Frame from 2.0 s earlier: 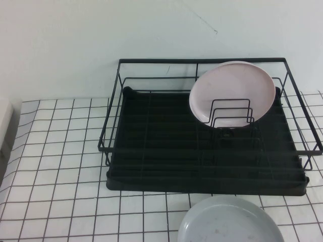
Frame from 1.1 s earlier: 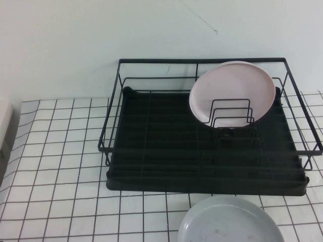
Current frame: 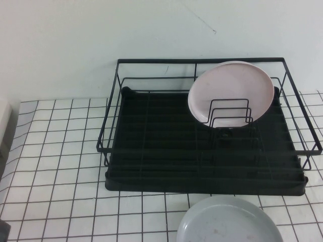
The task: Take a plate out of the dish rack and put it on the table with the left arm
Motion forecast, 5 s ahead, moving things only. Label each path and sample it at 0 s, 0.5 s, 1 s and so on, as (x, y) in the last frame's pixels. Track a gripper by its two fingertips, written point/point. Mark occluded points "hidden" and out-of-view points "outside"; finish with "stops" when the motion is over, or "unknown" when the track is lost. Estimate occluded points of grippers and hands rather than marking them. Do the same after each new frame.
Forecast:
pink plate: (232, 94) (232, 94) (232, 94) (232, 94) (232, 94) (232, 94) (232, 94) (235, 95) (235, 93) (237, 84) (251, 41)
robot's left gripper: outside (57, 163)/(57, 163) (145, 85)/(145, 85) (201, 67)/(206, 75) (208, 65)/(216, 78) (210, 63)/(219, 76) (209, 67)/(218, 80) (207, 77)/(215, 89) (210, 75)/(218, 85) (212, 71)/(214, 74) outside/(221, 1)

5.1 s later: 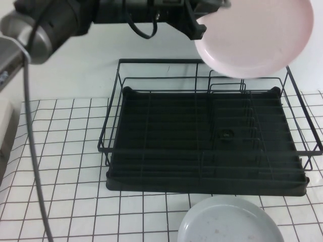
pink plate: (254, 31) (247, 127) (241, 223) (236, 228) (232, 233) (231, 239) stops
robot's left gripper: outside/(222, 2) (206, 102)/(208, 103) (219, 189)/(221, 191) (217, 196)/(219, 198) (210, 188)/(227, 206) (207, 134)/(222, 154) (189, 96)/(189, 96) (141, 176)/(141, 176) (76, 177)/(76, 177) outside outside

